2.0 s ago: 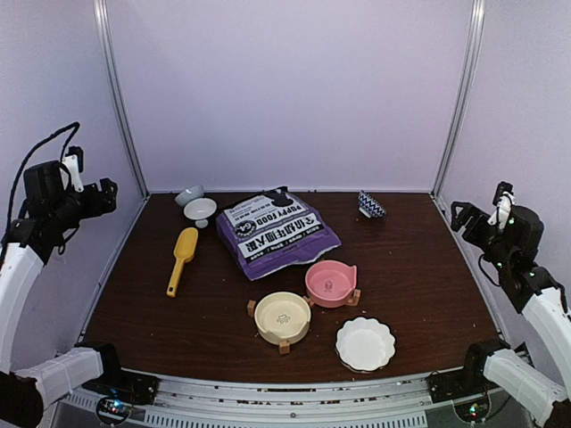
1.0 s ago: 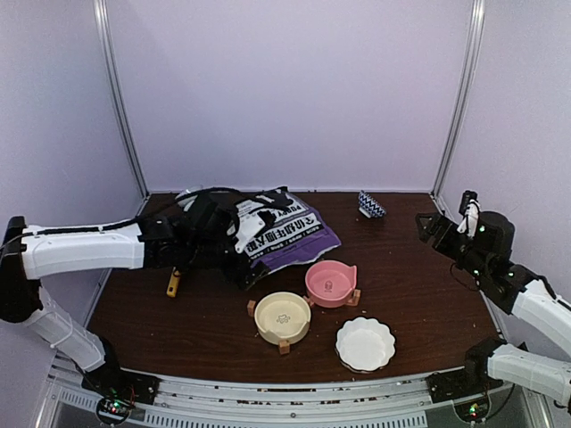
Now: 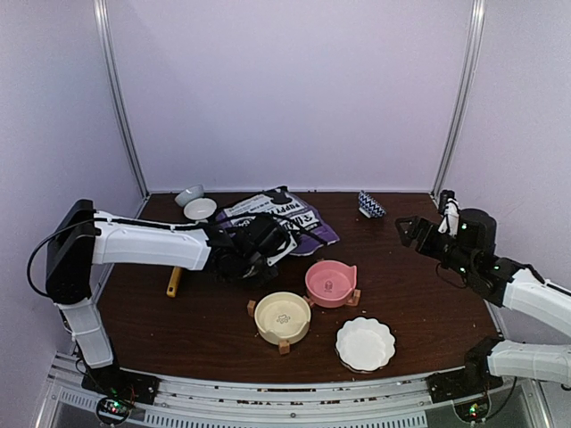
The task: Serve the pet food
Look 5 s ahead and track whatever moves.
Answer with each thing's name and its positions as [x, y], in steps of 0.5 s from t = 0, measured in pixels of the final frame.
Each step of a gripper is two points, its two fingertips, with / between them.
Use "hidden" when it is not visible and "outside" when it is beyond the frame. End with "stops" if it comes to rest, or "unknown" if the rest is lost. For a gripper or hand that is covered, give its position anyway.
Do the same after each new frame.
purple pet food bag: [273, 230] [262, 228] [250, 240] [239, 252] [242, 249] stops
robot's left gripper: [264, 259]/[264, 259] [223, 190]/[223, 190] [213, 199]/[213, 199] [254, 223]/[254, 223] [263, 220]/[263, 220] [269, 223]/[269, 223] stops
robot's right gripper: [397, 221]/[422, 232] [350, 206]/[378, 212] [273, 208]/[295, 209] [260, 211]/[283, 213] [290, 192]/[316, 199] [285, 194]/[298, 201] [281, 187]/[297, 197] [278, 180]/[296, 190] [278, 182]/[292, 190] [277, 186]/[286, 190] [276, 188]/[281, 191]

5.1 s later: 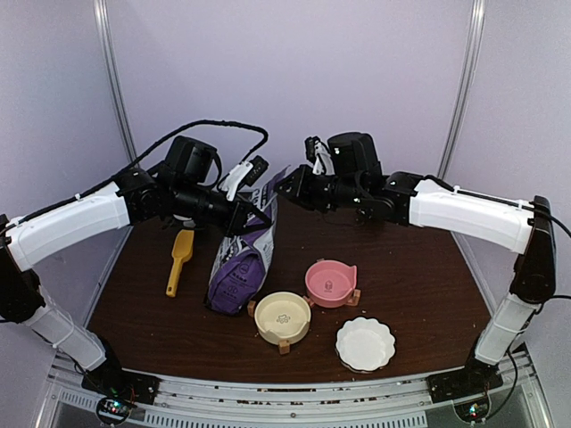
robot's left gripper: [269, 223]/[269, 223] [262, 200]/[272, 207] [259, 181]/[274, 184] [261, 197]/[276, 200] [265, 204]/[276, 205] [276, 209]/[276, 209] [277, 209]/[277, 209] [270, 204]/[275, 205] [257, 203]/[273, 205] [258, 216]/[270, 217] [269, 219]/[271, 219]
robot's right gripper: [275, 188]/[280, 191] [271, 195]/[272, 195] [274, 197]/[275, 197] [276, 198]/[276, 198] [276, 199]/[276, 199] [278, 206]/[279, 206] [283, 208]/[283, 208] [288, 209]/[288, 209] [276, 209]/[276, 209] [270, 212]/[271, 212] [271, 214]/[272, 214]

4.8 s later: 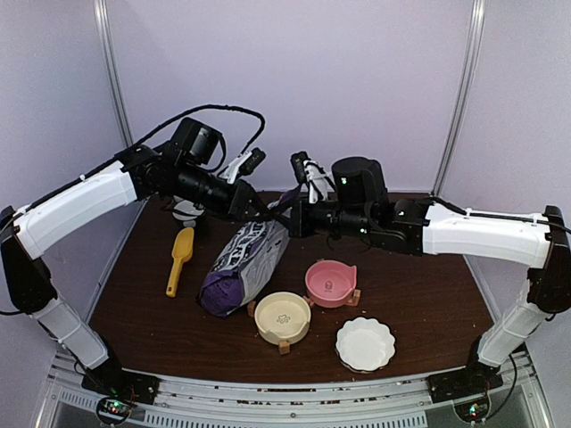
robot's left gripper: [266, 217]/[270, 218] [270, 221]/[270, 221] [270, 217]/[270, 217] [268, 212]/[268, 212] [273, 218]/[283, 219] [278, 224]/[284, 224] [286, 232]/[286, 232] [284, 224]/[284, 224] [291, 229]/[291, 229] stops
robot's right gripper: [271, 213]/[271, 213] [273, 216]/[273, 216] [278, 218]/[279, 218] [285, 223]/[286, 223] [284, 222]/[285, 222] [286, 226]/[287, 226] [288, 224]/[288, 224] [302, 222]/[313, 223] [304, 210]/[320, 216] [300, 223]/[308, 226] [295, 225]/[300, 227]

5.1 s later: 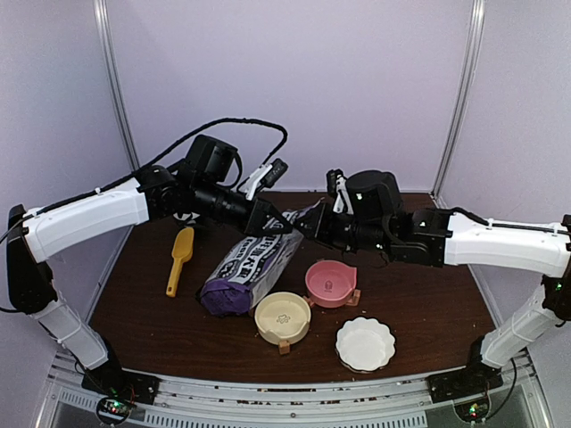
robot's left gripper: [291, 230]/[291, 230] [287, 226]/[292, 228] [292, 232]/[292, 232] [293, 232]/[293, 232] [292, 234]/[292, 234] [291, 234]/[291, 234] [290, 234]/[290, 234] [289, 234]/[289, 234] [289, 234]/[289, 234] [288, 235]/[288, 235] [276, 230]/[276, 230]
robot's right gripper: [296, 225]/[297, 225] [295, 225]/[295, 225] [295, 227]/[295, 227] [298, 228]/[298, 228] [300, 229]/[300, 229] [300, 230]/[300, 230] [300, 232]/[300, 232] [300, 233]/[301, 233] [301, 233]/[301, 233] [301, 235]/[301, 235] [310, 243]/[311, 243]

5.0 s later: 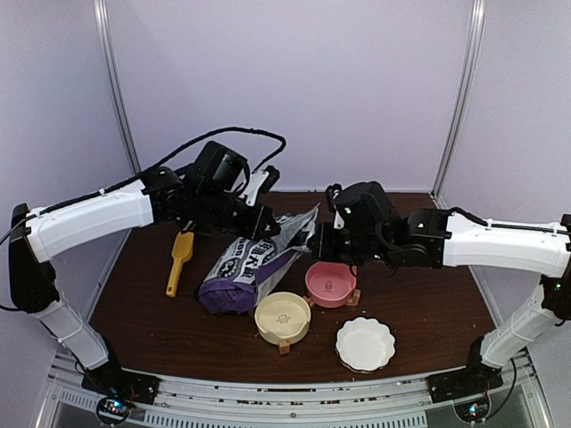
purple pet food bag: [255, 263] [253, 250] [250, 243] [239, 239] stops
yellow plastic scoop: [180, 258] [180, 258] [180, 258] [180, 258] [180, 258] [180, 258] [180, 258] [180, 258] [181, 258] [177, 241] [196, 205]
robot's left gripper: [277, 230]/[277, 230] [263, 195]/[263, 195] [248, 183]/[248, 183] [231, 169]/[231, 169] [228, 167]/[251, 176] [171, 169]/[199, 168] [164, 230]/[181, 225] [169, 246]/[181, 241] [175, 248]/[181, 245] [174, 248]/[174, 248] [162, 153]/[163, 152]
robot's right gripper: [311, 243]/[311, 243] [309, 234]/[310, 234] [306, 227]/[306, 227] [276, 215]/[277, 215] [268, 207]/[284, 207] [285, 190]/[318, 192] [319, 215]/[351, 216] [326, 219]/[358, 221] [326, 221]/[358, 224] [326, 221]/[358, 224] [313, 204]/[343, 204]

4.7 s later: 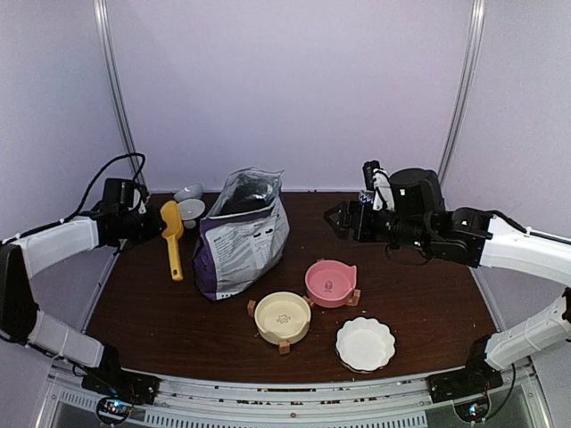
yellow plastic scoop: [172, 234] [212, 185] [236, 153] [239, 148] [263, 144] [287, 170] [277, 217] [275, 232] [274, 232] [279, 218] [280, 208]
robot's left gripper: [165, 227]/[166, 226] [183, 133]/[183, 133] [229, 135]/[230, 135] [229, 135]/[229, 135] [210, 142]/[223, 133] [209, 145]/[224, 156] [233, 188]/[238, 200] [236, 201]/[236, 203] [235, 210]/[235, 210] [238, 196]/[238, 196] [238, 192]/[238, 192]
robot's right gripper: [326, 214]/[357, 217] [292, 189]/[322, 184] [242, 216]/[272, 198] [244, 210]/[259, 205] [264, 202]/[272, 200] [311, 234]/[315, 229] [322, 284]/[322, 279] [325, 289]/[325, 284] [323, 282]/[327, 261] [317, 237]/[324, 232] [320, 224]/[325, 222]

